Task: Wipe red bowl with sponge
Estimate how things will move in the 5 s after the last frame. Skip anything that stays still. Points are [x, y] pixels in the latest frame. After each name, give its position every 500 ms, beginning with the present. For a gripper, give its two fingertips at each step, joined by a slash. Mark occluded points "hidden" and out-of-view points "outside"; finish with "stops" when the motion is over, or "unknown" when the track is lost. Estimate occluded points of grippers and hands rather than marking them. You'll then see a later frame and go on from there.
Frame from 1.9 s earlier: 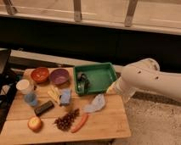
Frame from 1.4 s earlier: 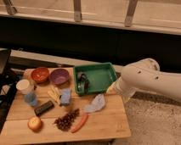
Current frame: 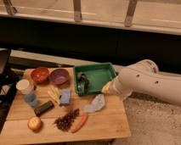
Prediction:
robot's right gripper: [104, 90]/[122, 97] [81, 87]/[100, 91] [59, 91]/[80, 92] [60, 92]/[80, 93] [60, 99]/[78, 102] [59, 99]/[76, 103] [58, 96]/[74, 99] [59, 96]/[75, 99] [62, 95]/[77, 99] [64, 95]/[79, 100] [63, 95]/[76, 100]

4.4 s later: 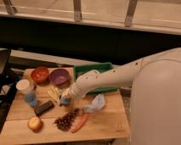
blue sponge: [66, 97] [66, 97] [64, 97] [64, 97] [65, 92] [62, 86] [59, 80] [58, 76] [50, 69] [42, 63] [37, 63]
robot's right gripper: [64, 95]/[79, 100] [63, 95]/[77, 100] [66, 98]/[71, 99] [69, 99]/[70, 99] [70, 94]/[71, 94] [68, 84]/[70, 85] [62, 77]/[63, 77] [63, 77]/[64, 77] [58, 69]/[59, 69] [48, 63]/[49, 63] [45, 63]/[46, 63]

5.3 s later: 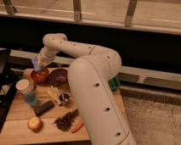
blue sponge: [37, 64] [37, 67] [41, 67] [41, 67] [41, 68] [40, 69] [34, 71] [40, 73] [40, 70] [37, 72] [38, 71]
robot's right gripper: [44, 64]/[45, 64] [44, 68]/[45, 68] [47, 66]/[48, 67] [47, 67]/[48, 67] [46, 69]/[47, 69] [45, 69]/[46, 69] [40, 71]/[41, 71] [46, 74]/[47, 74] [46, 70]/[47, 70] [42, 71]/[43, 71] [44, 74]/[45, 74]

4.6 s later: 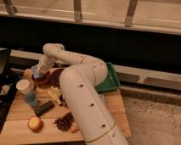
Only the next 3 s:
blue sponge: [37, 72] [38, 70] [39, 69] [39, 68] [38, 71] [41, 70] [37, 68]
robot's right gripper: [42, 72]/[43, 72] [45, 74]/[46, 74] [50, 68]/[51, 68] [44, 68]/[46, 68] [44, 71]/[45, 71] [48, 70]/[49, 70] [43, 67]/[44, 67]

